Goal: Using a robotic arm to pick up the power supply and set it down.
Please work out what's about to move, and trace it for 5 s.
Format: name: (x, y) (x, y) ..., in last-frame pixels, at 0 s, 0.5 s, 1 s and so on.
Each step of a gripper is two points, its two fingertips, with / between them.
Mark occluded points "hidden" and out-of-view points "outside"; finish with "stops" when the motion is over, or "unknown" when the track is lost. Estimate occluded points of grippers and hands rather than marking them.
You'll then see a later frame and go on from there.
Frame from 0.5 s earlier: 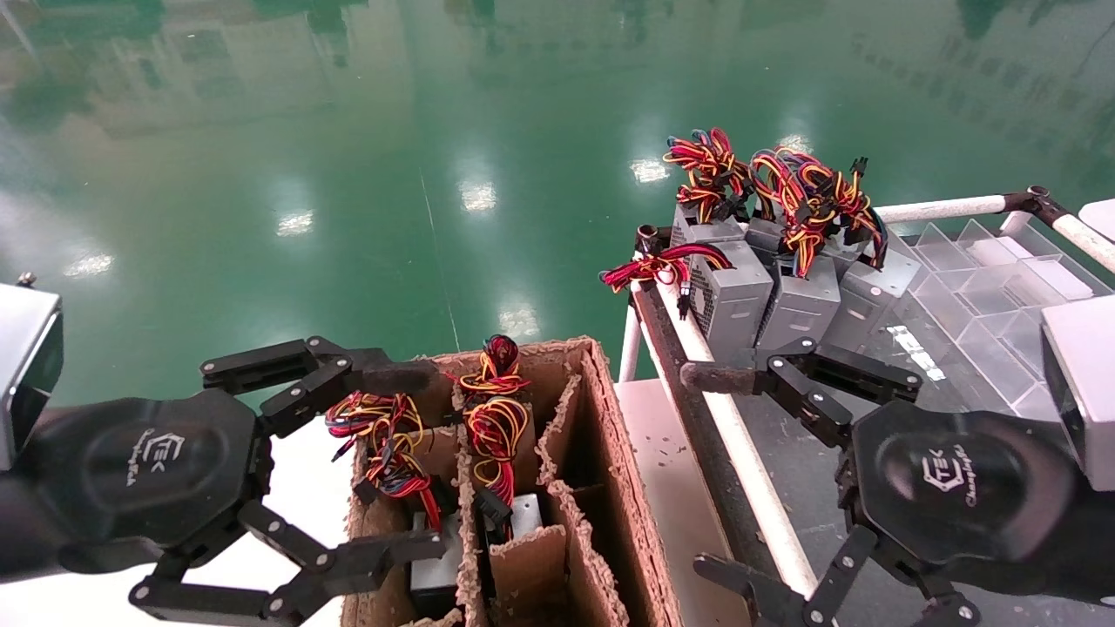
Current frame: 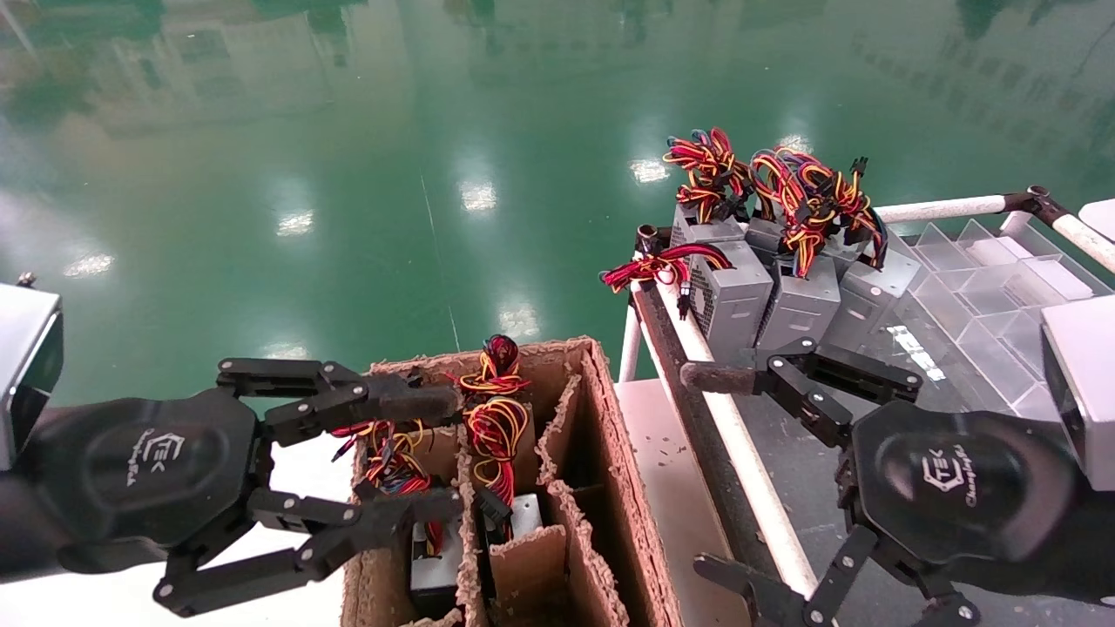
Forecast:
robot's left gripper: (448, 519)/(449, 394) (461, 475)/(461, 428) (463, 457)/(463, 445) (462, 469)/(462, 434) (451, 509)/(452, 400) (431, 548)/(435, 374) (422, 561)/(428, 367) stops
robot's right gripper: (673, 568)/(682, 411) (673, 568)/(682, 411) (673, 545)/(685, 398) (642, 434)/(668, 340) (579, 421)/(605, 345) (543, 417)/(575, 353) (494, 452)/(530, 395) (491, 450)/(530, 399) (475, 456)/(512, 409) (471, 466)/(496, 434) (478, 457)/(486, 445)

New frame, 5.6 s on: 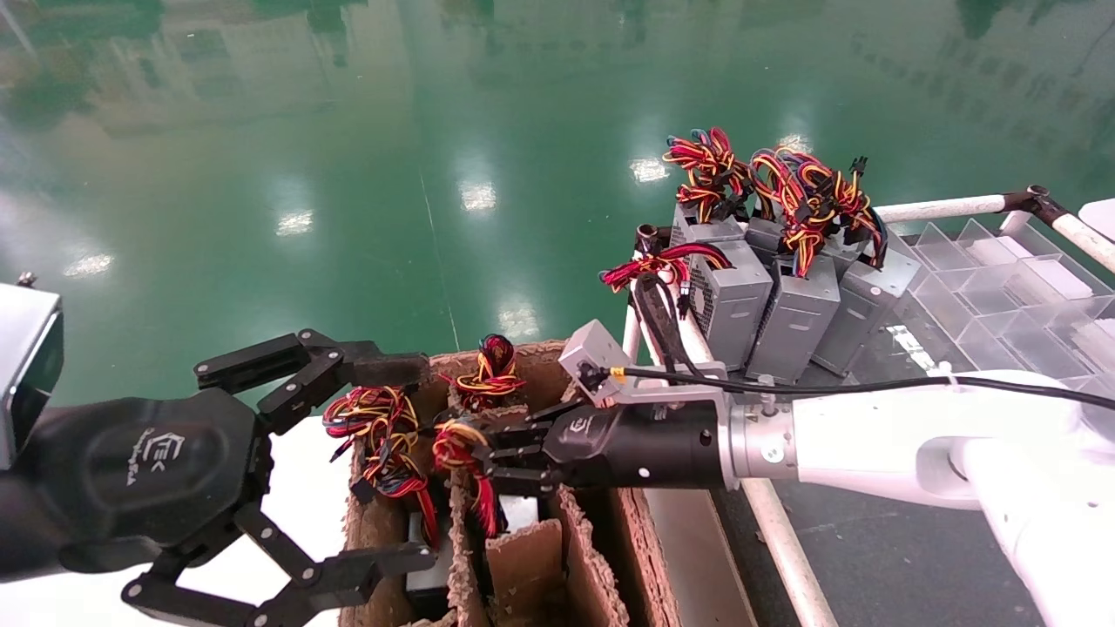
grey power supply with bundled wires: (498, 510) (544, 410) (589, 310) (691, 329) (793, 348) (838, 349) (797, 325) (778, 329) (769, 333) stops
robot's right gripper: (458, 453)/(460, 450) (490, 356)/(492, 353) (611, 179)/(613, 176) (816, 127)/(818, 124) (912, 192)/(914, 190) (890, 218)/(892, 215) (830, 209)/(832, 207) (803, 211)/(805, 209) (801, 230)/(813, 219) (797, 243)/(823, 215) (782, 264)/(816, 213)

